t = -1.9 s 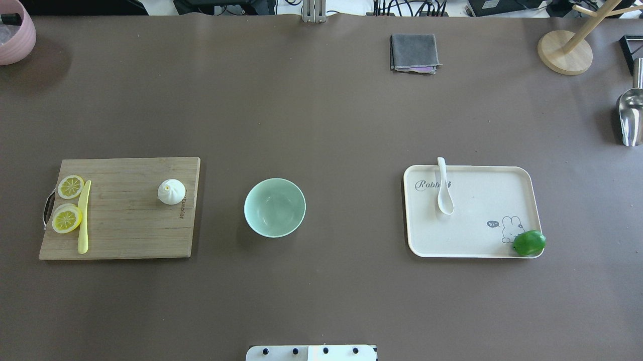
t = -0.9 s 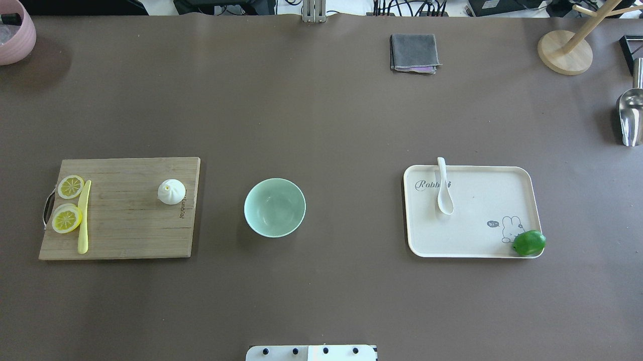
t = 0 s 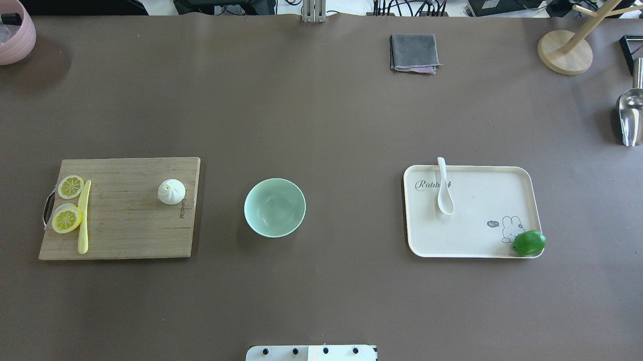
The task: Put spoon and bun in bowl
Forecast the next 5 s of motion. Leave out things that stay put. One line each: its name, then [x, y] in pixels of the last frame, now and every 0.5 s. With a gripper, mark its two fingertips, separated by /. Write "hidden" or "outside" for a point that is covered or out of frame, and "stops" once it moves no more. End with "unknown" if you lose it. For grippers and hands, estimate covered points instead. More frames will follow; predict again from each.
robot's right gripper: outside outside [521, 135]/[557, 134] [442, 170]/[477, 169] [429, 183]/[454, 183] [430, 181]/[437, 181] [402, 175]/[409, 176] [334, 185]/[341, 188] [281, 190]/[288, 194] [270, 182]/[296, 195] [287, 156]/[328, 170]

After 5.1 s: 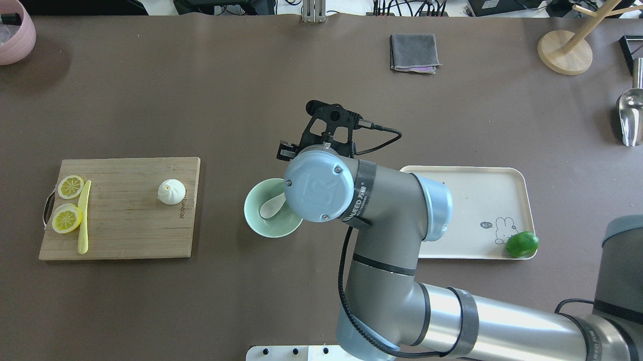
white bun: [172, 192] [172, 192] [172, 192] [172, 191] [177, 188] [205, 182] [255, 193] [277, 211] [278, 223] stops
robot's left gripper: outside [46, 142]/[71, 161] [129, 162]/[156, 181] [157, 179]/[179, 194] [171, 182]/[178, 187] [201, 172]/[205, 174] [255, 179]/[258, 180] [275, 196]/[292, 202] [256, 182]/[286, 192] [160, 128]/[189, 135] [25, 104]/[51, 118]
robot's right gripper: [299, 150]/[340, 163] [379, 123]/[423, 125] [446, 119]/[487, 114] [461, 125]/[501, 118] [461, 124]/[501, 117] [461, 124]/[501, 117] [460, 124]/[500, 117] [460, 124]/[500, 117] [465, 123]/[505, 116] [515, 116]/[556, 108] [630, 115]/outside

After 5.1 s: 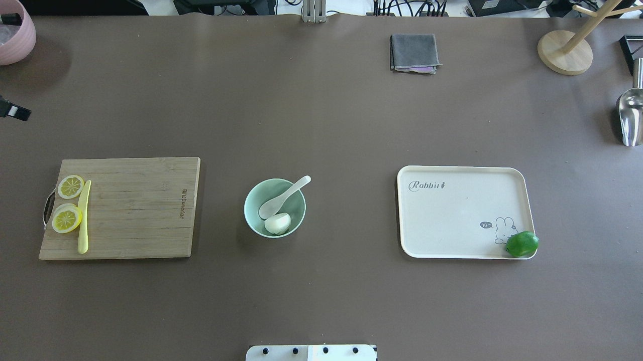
robot's left gripper: [2, 101]/[29, 116] outside outside outside stops

